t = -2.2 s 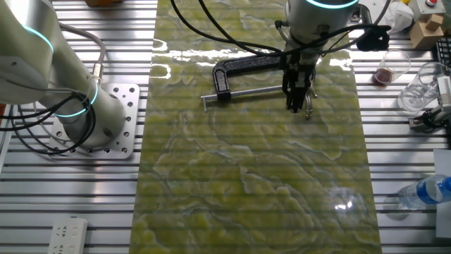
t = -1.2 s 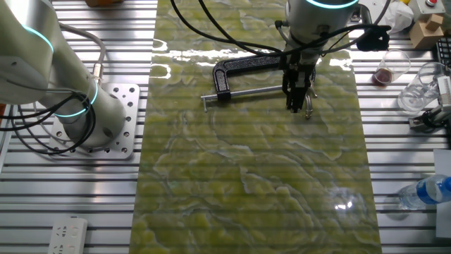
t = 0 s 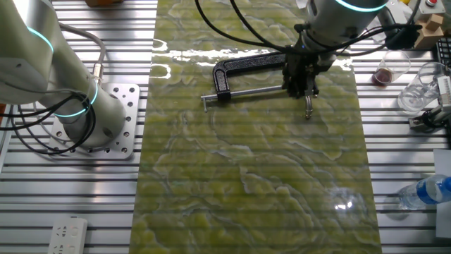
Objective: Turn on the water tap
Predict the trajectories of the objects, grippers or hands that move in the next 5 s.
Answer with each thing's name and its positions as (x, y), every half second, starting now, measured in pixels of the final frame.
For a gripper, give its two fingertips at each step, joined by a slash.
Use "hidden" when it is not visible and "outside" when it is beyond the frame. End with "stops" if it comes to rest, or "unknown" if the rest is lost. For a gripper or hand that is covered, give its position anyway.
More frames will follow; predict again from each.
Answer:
gripper: (286, 85)/(290, 96) (288, 91)/(288, 91) (291, 99)/(291, 99) (293, 102)/(293, 102) (306, 96)/(306, 96) (314, 93)/(314, 93) (320, 90)/(320, 90) (321, 89)/(321, 89) (323, 87)/(323, 87) (324, 86)/(324, 86) (327, 88)/(327, 88)

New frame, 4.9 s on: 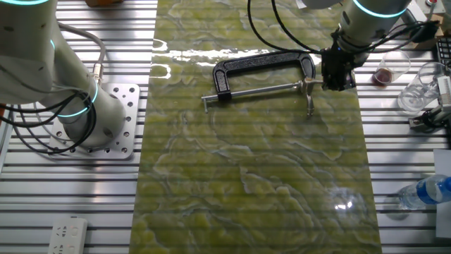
gripper: (326, 87)/(326, 87) (330, 89)/(330, 89) (331, 88)/(331, 88) (329, 84)/(329, 84) (329, 83)/(329, 83) (330, 82)/(330, 82) (329, 81)/(329, 81) (330, 83)/(330, 83) (338, 89)/(338, 89) (340, 92)/(340, 92) (333, 92)/(333, 92)

